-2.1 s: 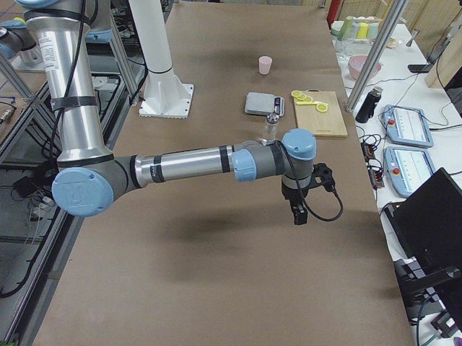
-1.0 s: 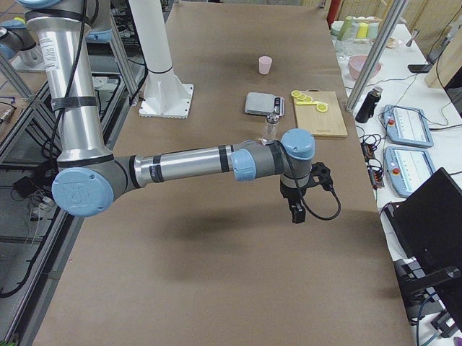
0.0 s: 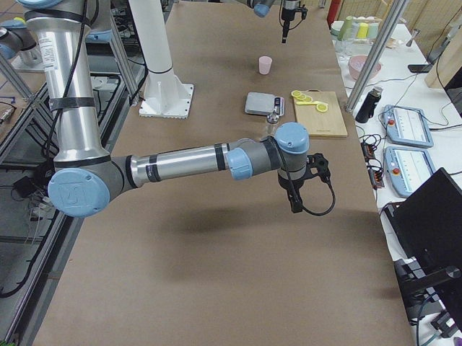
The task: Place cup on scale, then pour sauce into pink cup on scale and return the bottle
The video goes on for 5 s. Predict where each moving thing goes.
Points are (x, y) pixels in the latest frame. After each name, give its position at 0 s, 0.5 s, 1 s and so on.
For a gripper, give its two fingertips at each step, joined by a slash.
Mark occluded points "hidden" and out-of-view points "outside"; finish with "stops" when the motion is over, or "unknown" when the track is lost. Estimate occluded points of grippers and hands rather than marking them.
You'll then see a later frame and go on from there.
pink plastic cup: (265, 65) (265, 65) (265, 65) (265, 65) (265, 65) (265, 65) (265, 66) (266, 67) (269, 68) (272, 70) (272, 75)
robot's left gripper: (283, 38)/(282, 44) (277, 48)/(276, 54) (270, 52)/(269, 59) (267, 52)/(266, 59) (266, 54)/(265, 60) (265, 57)/(264, 62) (264, 61)/(263, 62) (266, 63)/(265, 63) (269, 63)/(269, 63) (271, 65)/(271, 65) (269, 72)/(269, 72)
robot's right gripper: (288, 187)/(295, 210) (288, 185)/(295, 208) (282, 181)/(292, 202) (270, 175)/(285, 192) (265, 170)/(280, 186) (262, 167)/(278, 183) (260, 165)/(275, 180) (259, 161)/(273, 176) (256, 150)/(269, 165) (258, 136)/(270, 150) (260, 127)/(272, 141)

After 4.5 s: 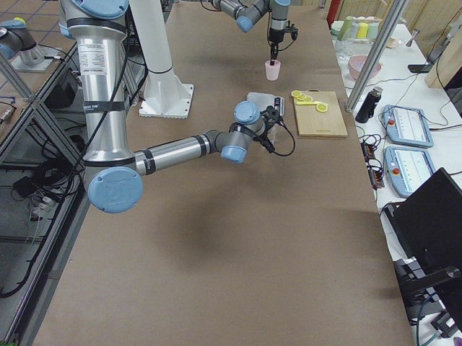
pink plastic cup: (272, 70) (272, 75) (273, 81) (272, 84) (272, 85) (271, 87) (270, 88) (269, 89) stops
robot's left gripper: (271, 65)/(271, 66) (269, 72)/(269, 72) (271, 76)/(271, 76) (271, 80)/(271, 80) (270, 81)/(270, 82) (270, 83)/(270, 83) (269, 84)/(269, 84) (268, 85)/(268, 85) stops
robot's right gripper: (258, 135)/(270, 150) (260, 126)/(272, 140) (260, 122)/(271, 136) (261, 123)/(272, 136) (261, 125)/(271, 138) (261, 126)/(271, 138) (261, 124)/(272, 136) (263, 125)/(273, 137) stops

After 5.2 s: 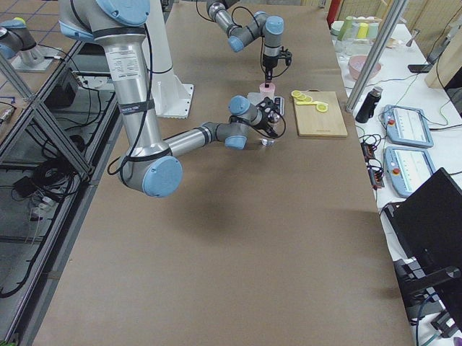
clear glass sauce bottle with metal spout: (270, 130) (270, 130) (271, 130) (271, 129) (272, 127) (272, 125) (274, 118) (276, 110) (278, 103) (283, 99) (286, 96)
robot's left gripper: (266, 88)/(266, 88) (266, 88)/(266, 88) (265, 88)/(265, 88) (265, 87)/(265, 89) (264, 79)/(265, 87) (268, 64)/(267, 72) (271, 51)/(270, 58) (274, 40)/(271, 46) (274, 34)/(271, 41) stops
robot's right gripper: (266, 124)/(276, 136) (267, 123)/(277, 134) (269, 125)/(276, 134) (269, 125)/(276, 134) (270, 123)/(277, 132) (270, 120)/(276, 128) (269, 109)/(276, 115) (269, 107)/(278, 111) (275, 101)/(285, 102) (281, 97)/(291, 96) (285, 97)/(295, 94)

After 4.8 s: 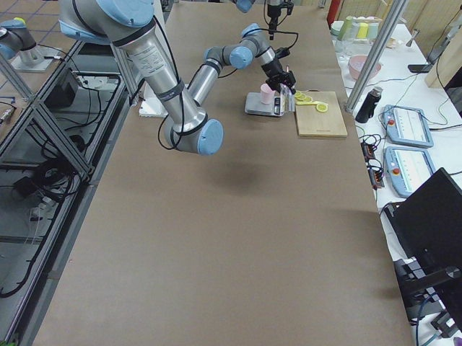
robot's left gripper: (274, 34)/(271, 41) (272, 34)/(270, 41) (268, 29)/(266, 35) (268, 18)/(265, 23) (267, 10)/(265, 15) (267, 7)/(265, 11) (267, 4)/(265, 8) outside/(266, 2) stops

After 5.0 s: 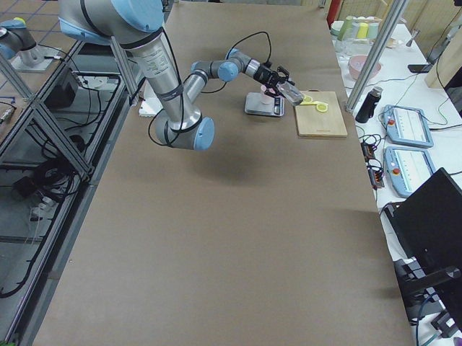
clear glass sauce bottle with metal spout: (290, 92) (290, 92) (291, 93) (293, 95) (295, 97) (302, 108) (307, 122) (305, 137) (303, 151) (296, 156) (289, 162)
robot's right gripper: (288, 98)/(294, 86) (288, 98)/(295, 87) (289, 98)/(295, 87) (290, 99)/(298, 89) (292, 100)/(301, 93) (296, 110)/(306, 107) (307, 123)/(318, 122) (308, 138)/(318, 141) (301, 147)/(310, 154) (293, 151)/(301, 160) (287, 158)/(294, 168)

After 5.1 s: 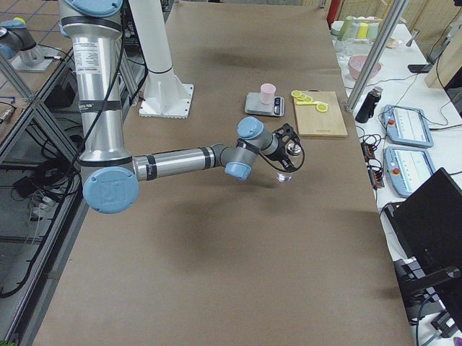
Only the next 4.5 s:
clear glass sauce bottle with metal spout: (288, 163) (286, 167) (285, 168) (285, 167) (285, 166) (285, 166) (285, 169) stops
robot's right gripper: (287, 159)/(294, 169) (286, 163)/(293, 174) (283, 164)/(291, 174) (284, 161)/(291, 171) (283, 161)/(291, 170) (283, 159)/(291, 170) (282, 156)/(292, 170) (281, 158)/(291, 172) (279, 162)/(289, 177) (274, 167)/(284, 182)

